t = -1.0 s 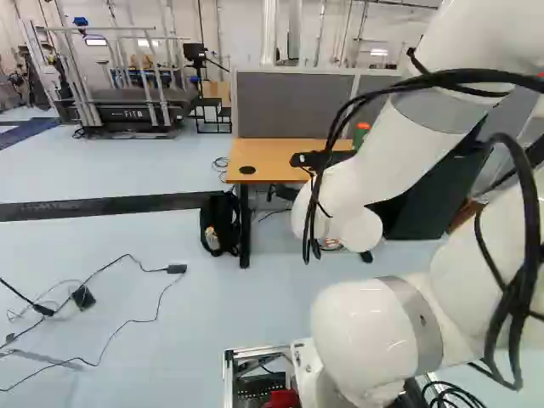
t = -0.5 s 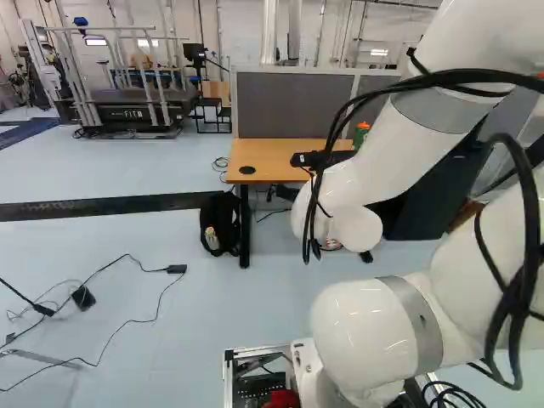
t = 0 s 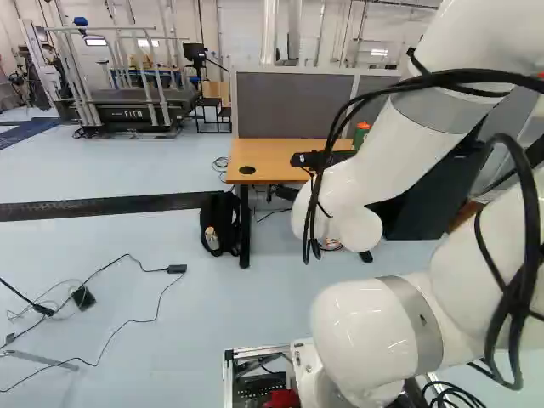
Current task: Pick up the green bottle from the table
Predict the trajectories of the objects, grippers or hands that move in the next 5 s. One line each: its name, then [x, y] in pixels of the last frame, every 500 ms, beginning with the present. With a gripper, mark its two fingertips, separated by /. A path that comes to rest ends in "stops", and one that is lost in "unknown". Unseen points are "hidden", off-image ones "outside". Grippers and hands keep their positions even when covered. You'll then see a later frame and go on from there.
green bottle with orange cap: [360, 139] [360, 139] [361, 140] [362, 142] [342, 143] [316, 146] [304, 151] [295, 158] [287, 164] [289, 172] [289, 172]

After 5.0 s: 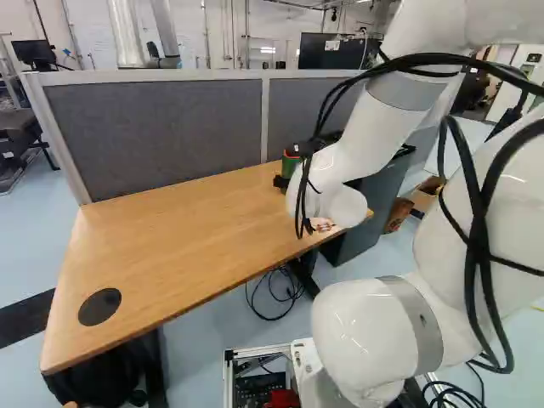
green bottle with orange cap: [289, 172] [289, 172] [289, 172] [289, 172] [289, 172] [287, 167] [289, 168] [292, 169] [295, 175] [298, 186] [301, 196]
robot's right gripper: [276, 174]/[311, 173] [272, 168]/[306, 167] [269, 168]/[300, 167] [265, 164]/[295, 163] [279, 163]/[280, 163] [281, 160]/[282, 160] [282, 157]/[283, 157] [284, 155]/[284, 155] [287, 162]/[288, 162] [292, 174]/[293, 174] [295, 180]/[295, 180]

